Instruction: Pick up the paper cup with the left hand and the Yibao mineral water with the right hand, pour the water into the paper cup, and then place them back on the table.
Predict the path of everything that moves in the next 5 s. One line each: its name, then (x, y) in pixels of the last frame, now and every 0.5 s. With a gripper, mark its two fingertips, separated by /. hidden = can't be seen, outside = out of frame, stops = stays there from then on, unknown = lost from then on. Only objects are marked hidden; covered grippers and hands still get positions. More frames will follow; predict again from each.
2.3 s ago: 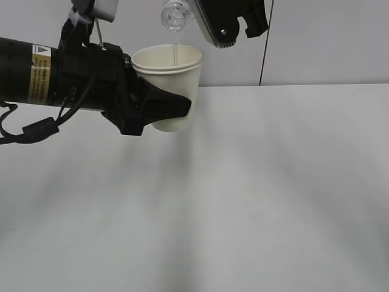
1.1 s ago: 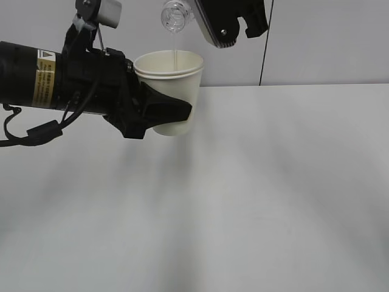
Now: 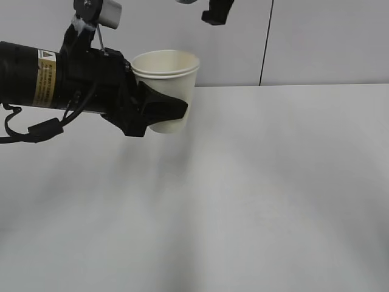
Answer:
white paper cup: (166, 91) (162, 89) (159, 88) (155, 87) (151, 84) (144, 81) (138, 78) (138, 78) (143, 85) (140, 97) (139, 112)
clear water bottle with green label: (193, 0) hidden (228, 1) (230, 10) (236, 33) (245, 50) (255, 66) (277, 81) (270, 84) (268, 83) (265, 80)
robot's left gripper: (173, 94)/(184, 107) (169, 92)/(181, 105) (164, 91)/(176, 103) (161, 90)/(174, 102) (153, 85)/(167, 96) (142, 81)/(158, 91) (141, 81)/(157, 90) (141, 81)/(157, 90) (149, 89)/(163, 98) (152, 107)/(164, 116) (143, 109)/(154, 118)
robot's right gripper: outside outside outside (217, 11)/(242, 1) (222, 32)/(246, 23) (231, 38)/(256, 29) (240, 73)/(264, 64) (264, 87)/(287, 85) (258, 91)/(280, 87) (253, 90)/(276, 86) (252, 90)/(274, 86)

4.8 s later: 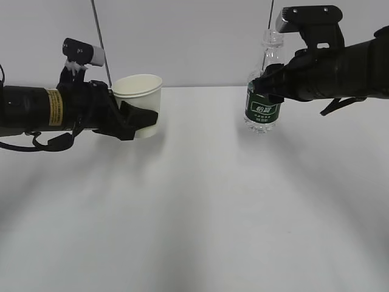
white paper cup: (139, 105) (140, 126) (139, 126) (140, 132) (153, 141) (159, 148) (159, 148) (159, 147) (159, 146) (160, 149) (160, 150)
clear water bottle with green label: (266, 83) (262, 75) stops
robot's left gripper: (145, 107)/(157, 115) (145, 126)/(156, 135) (144, 127)/(156, 135) (145, 130)/(157, 139) (159, 140)/(169, 150) (166, 145)/(176, 155) (163, 145)/(174, 155) (161, 142)/(177, 159) (160, 139)/(175, 157) (148, 147)/(162, 167) (107, 149)/(125, 169)
robot's right gripper: (254, 90)/(276, 86) (250, 82)/(272, 78) stops

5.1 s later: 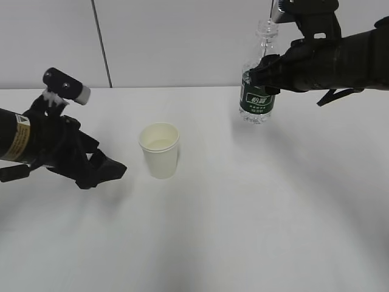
clear water bottle with green label: (260, 73) (259, 71) (259, 71) (258, 81) (250, 112) (244, 119) stops
robot's left gripper: (102, 151)/(120, 168) (63, 145)/(83, 143) (49, 118)/(68, 120) (39, 109)/(60, 113) stops
robot's right gripper: (249, 81)/(270, 76) (248, 81)/(270, 76) (248, 74)/(270, 68) (247, 90)/(268, 84) (239, 120)/(258, 113) (234, 127)/(252, 118) (231, 131)/(249, 123) (230, 132)/(250, 123) (230, 132)/(256, 120) (240, 88)/(268, 77) (252, 54)/(284, 42)

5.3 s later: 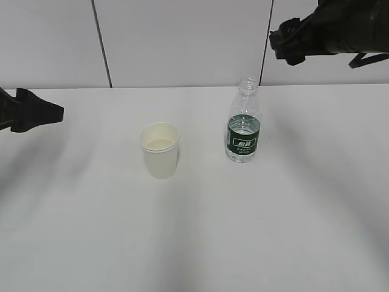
robot's left gripper: (39, 109)/(60, 113) (38, 106)/(59, 110) (39, 104)/(60, 108) (39, 81)/(57, 87) (65, 76)/(69, 80) (40, 18)/(58, 21) (36, 16)/(53, 18) (36, 16)/(53, 18) (36, 16)/(53, 18) (37, 15)/(54, 19) (35, 8)/(52, 10)
robot's right gripper: (271, 45)/(305, 28) (287, 39)/(324, 23) (306, 32)/(345, 17) outside outside outside outside stops

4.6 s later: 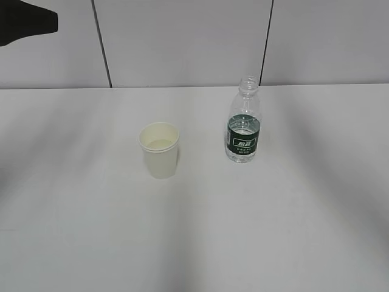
clear water bottle with green label: (244, 121) (244, 121) (241, 120) (232, 118) (223, 116) (218, 114) stops
robot's left gripper: (38, 16)/(55, 19) outside outside outside outside outside outside outside outside outside outside
robot's right gripper: outside outside (270, 55)/(304, 45) (233, 95)/(259, 85) (235, 43)/(265, 34) (237, 42)/(267, 33) (237, 36)/(267, 28) (240, 37)/(271, 28) (241, 37)/(271, 28) (241, 37)/(271, 28) (252, 0)/outside

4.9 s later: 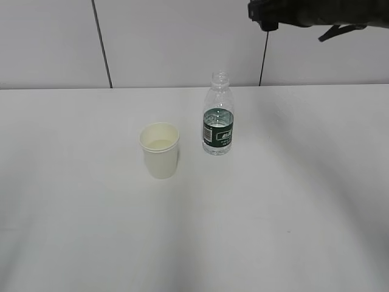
robot's right gripper: (248, 13)/(281, 5) (255, 3)/outside outside outside outside outside outside outside outside (346, 35)/outside outside

